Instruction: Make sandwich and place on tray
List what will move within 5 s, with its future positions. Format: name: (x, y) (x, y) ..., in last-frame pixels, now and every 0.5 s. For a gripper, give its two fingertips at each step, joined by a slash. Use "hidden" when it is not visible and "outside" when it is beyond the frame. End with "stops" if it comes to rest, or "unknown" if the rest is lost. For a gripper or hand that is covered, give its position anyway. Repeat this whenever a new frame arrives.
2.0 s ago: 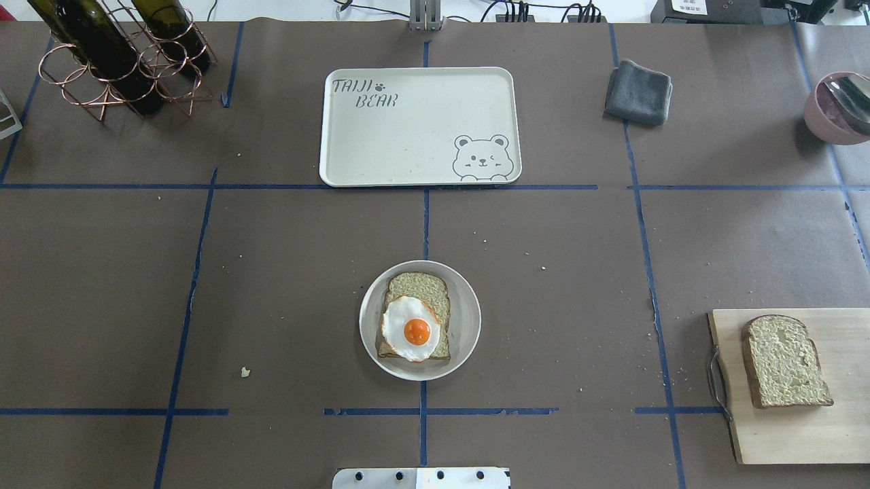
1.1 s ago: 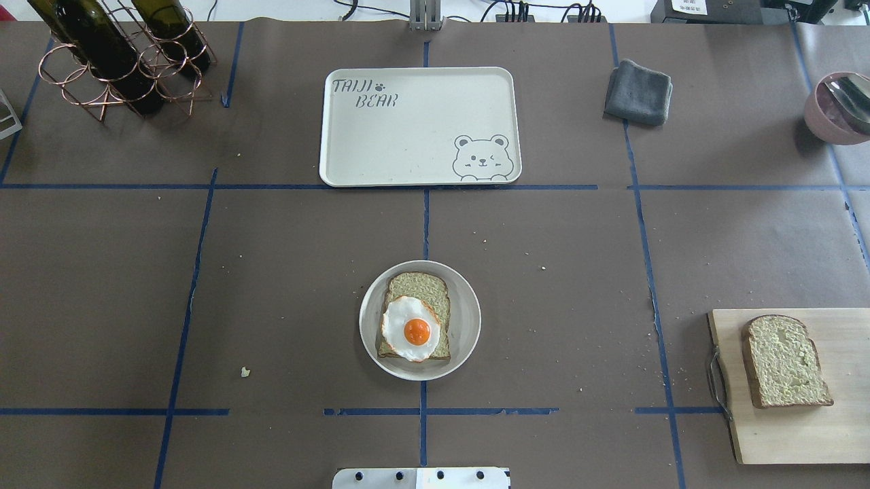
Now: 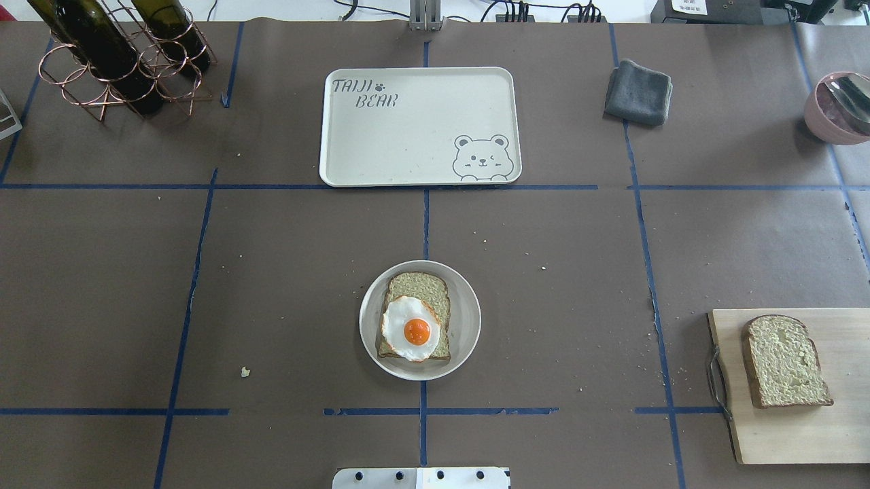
plain bread slice: (786, 363) (786, 363) (786, 363) (786, 363) (786, 363) (770, 361) (710, 346) (600, 327) (466, 309) (414, 318) (410, 320)
robot's right gripper: (865, 291)/outside (803, 327)/(848, 330) (798, 344)/(836, 347) (796, 354)/(824, 357) (806, 358)/(813, 359) (797, 356)/(800, 357) (748, 341)/(750, 341) (639, 298)/(641, 299) (499, 294)/(501, 294) (446, 311)/(448, 312) (442, 316)/(444, 317)

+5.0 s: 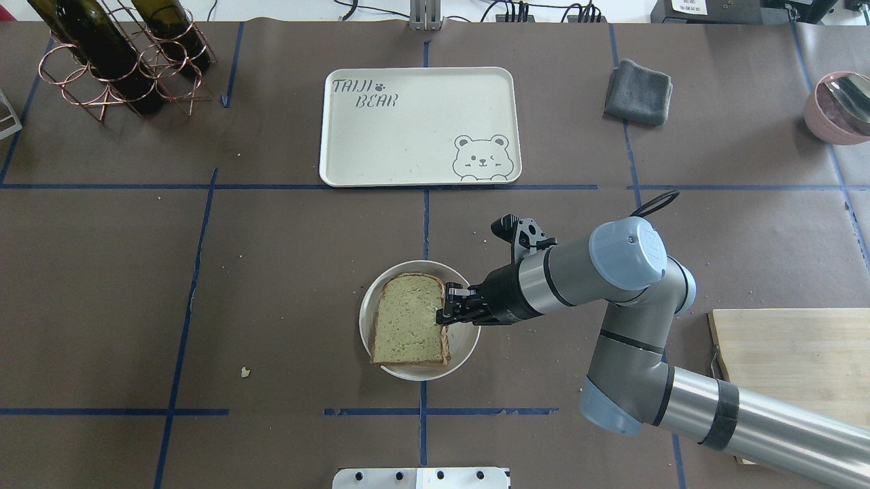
robot's left gripper: outside outside outside outside outside/(33, 233) (204, 299)/(237, 294) (327, 350)/(359, 341) (357, 353)/(380, 348) (362, 351)/(379, 347) (361, 340)/(376, 337) (363, 336)/(376, 333)
robot's right gripper: (442, 316)/(444, 317) (444, 311)/(447, 312) (443, 310)/(446, 311) (452, 305)/(486, 317) (575, 268)/(613, 286) (678, 243)/(716, 256) (704, 229)/(742, 241) stops

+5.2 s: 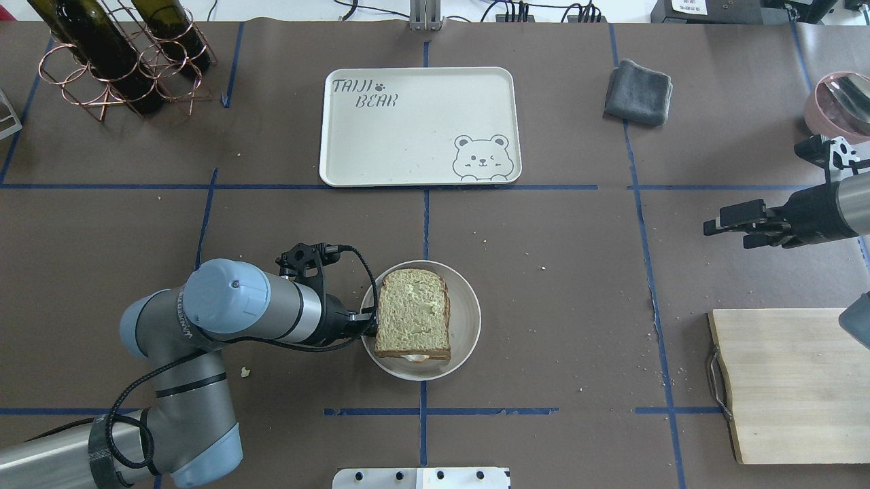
plain bread slice: (412, 314) (418, 310) (432, 260) (441, 153) (436, 107) (428, 112) stops
round white plate: (420, 321) (425, 315) (437, 266) (446, 159) (439, 113) (433, 117) stops
bread slice with egg topping: (415, 318) (420, 314) (434, 266) (445, 161) (439, 115) (432, 119) stops
fried egg: (411, 329) (416, 325) (431, 275) (444, 167) (439, 121) (432, 125) stops
robot's left gripper: (366, 335)/(379, 332) (376, 329)/(379, 329) (395, 283)/(397, 282) (413, 184)/(415, 182) (409, 148)/(410, 146) (401, 154)/(404, 150) (372, 167)/(386, 151) (239, 184)/(257, 172) outside/(11, 173) outside outside
robot's right gripper: (706, 230)/(743, 242) (707, 232)/(744, 244) (717, 242)/(753, 253) (726, 250)/(763, 261) (727, 251)/(763, 262) (726, 250)/(763, 261) (728, 247)/(764, 259) (803, 214)/(842, 231) outside outside outside

